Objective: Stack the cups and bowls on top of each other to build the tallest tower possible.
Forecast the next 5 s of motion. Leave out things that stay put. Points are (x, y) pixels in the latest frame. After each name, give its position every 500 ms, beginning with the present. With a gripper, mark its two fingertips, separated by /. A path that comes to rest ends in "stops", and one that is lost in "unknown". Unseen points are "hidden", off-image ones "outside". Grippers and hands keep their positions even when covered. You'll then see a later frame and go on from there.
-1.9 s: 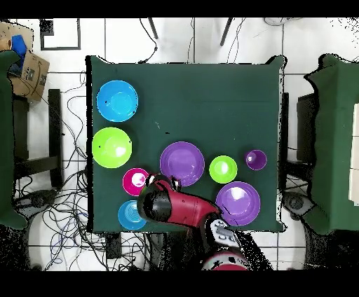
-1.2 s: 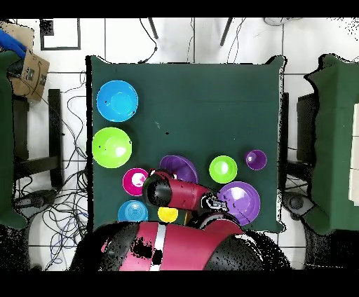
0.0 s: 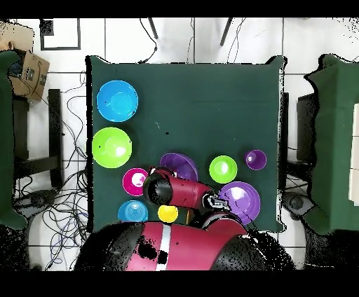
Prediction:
large purple bowl: (179, 171) (188, 164) (188, 164) (187, 163) (185, 163) (184, 163) (184, 163) (184, 163) (184, 163) (183, 162) (179, 160)
gripper: (160, 167)/(170, 168) (162, 158)/(172, 160) (160, 153)/(170, 155) (158, 148)/(169, 150) (158, 146)/(168, 147) (160, 147)/(170, 149) (171, 147)/(181, 149) (173, 150)/(183, 151) (171, 155)/(181, 157) (167, 157)/(177, 158) (165, 153)/(176, 154)

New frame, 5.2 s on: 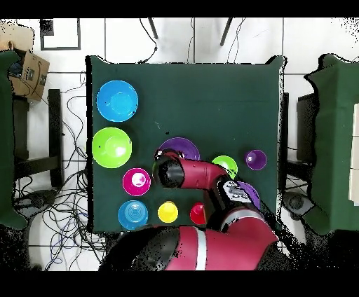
large purple bowl: (178, 159) (171, 153) (169, 142) (171, 133) (176, 127) (180, 124) stops
gripper: (165, 149)/(175, 150) (162, 139)/(172, 140) (164, 127)/(174, 128) (167, 118)/(177, 119) (174, 114)/(184, 116) (181, 110)/(191, 112) (182, 107)/(192, 109) (182, 108)/(191, 109) (186, 109)/(186, 109) (186, 108)/(186, 108) (188, 117)/(188, 117)

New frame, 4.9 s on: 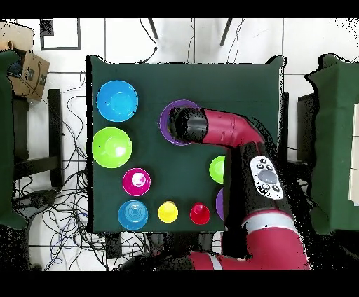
small green bowl: (223, 169) (223, 169) (223, 169) (223, 169) (223, 169) (223, 169) (223, 169) (216, 168) stops
gripper: (187, 116)/(187, 116) (189, 122)/(189, 122) (195, 126)/(195, 126) (202, 134)/(215, 137) (210, 149)/(222, 152) (217, 161)/(228, 164) (212, 168)/(222, 170) (206, 168)/(216, 169) (206, 159)/(216, 160) (206, 155)/(217, 157) (205, 156)/(215, 157)

